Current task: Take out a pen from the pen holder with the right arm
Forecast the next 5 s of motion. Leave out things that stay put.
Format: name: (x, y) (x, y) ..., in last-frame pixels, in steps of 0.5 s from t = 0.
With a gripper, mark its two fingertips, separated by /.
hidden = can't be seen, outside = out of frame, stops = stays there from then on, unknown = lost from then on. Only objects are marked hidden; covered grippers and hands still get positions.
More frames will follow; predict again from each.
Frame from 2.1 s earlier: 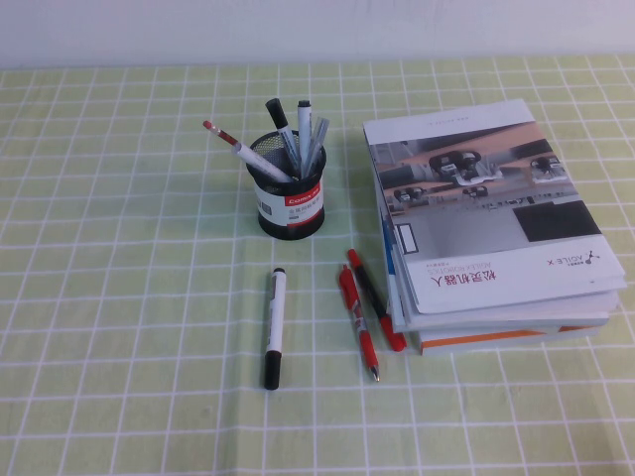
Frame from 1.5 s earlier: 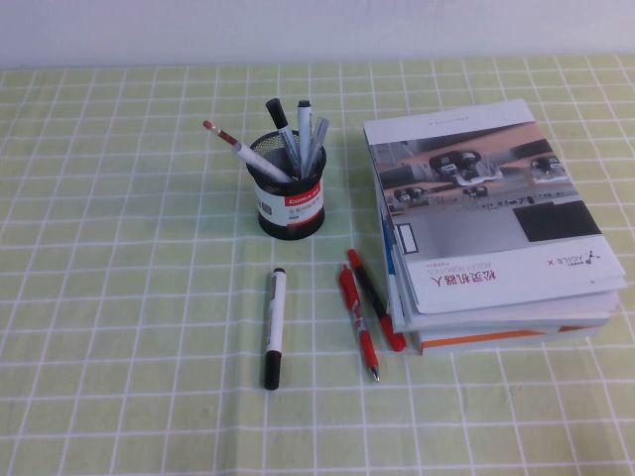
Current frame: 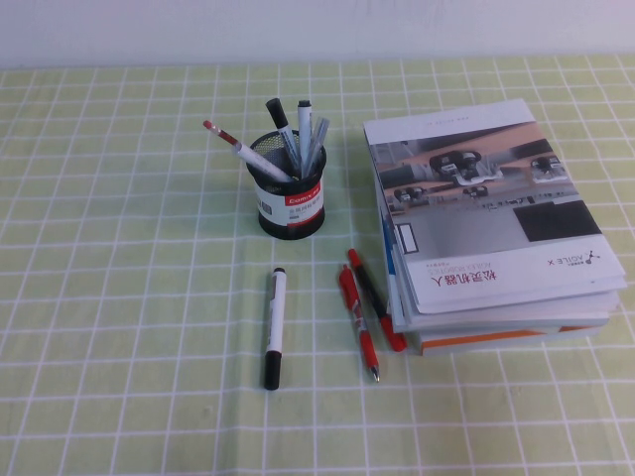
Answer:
gray pen: (306, 171) (306, 171) (306, 171) (306, 171) (306, 171) (306, 171) (306, 171) (306, 171) (306, 170) (304, 163) (299, 148)
black robot gripper: outside (503, 270)/(491, 230) (342, 192)/(358, 163) (300, 120)/(326, 101) (292, 110)/(317, 95) (299, 119)/(325, 106) (300, 123)/(328, 109) (295, 121)/(326, 108) (293, 123)/(318, 115) (290, 116)/(303, 111) (283, 96)/(297, 89)

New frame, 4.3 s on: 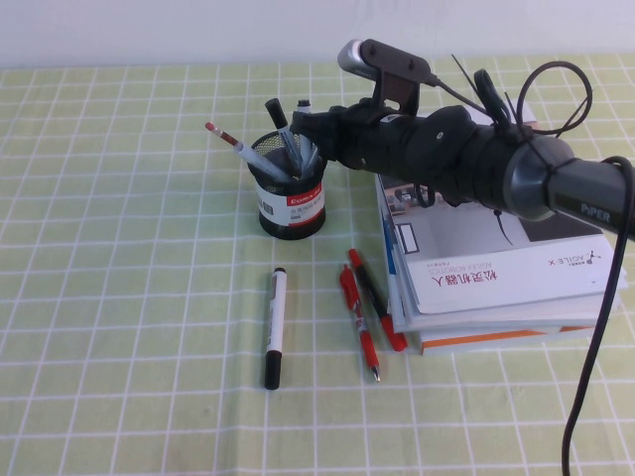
gray pen: (306, 170) (301, 154) (303, 132) (356, 174) (360, 307) (340, 332) (329, 342) (325, 342) stops
black robot gripper: (293, 124)/(306, 120) (286, 104)/(300, 98) (286, 77)/(297, 65) (328, 109)/(319, 90) (325, 245)/(292, 221) (311, 277)/(275, 253) (344, 290)/(314, 262) (409, 289)/(391, 257) (474, 289)/(468, 251) (631, 434)/(624, 416) outside

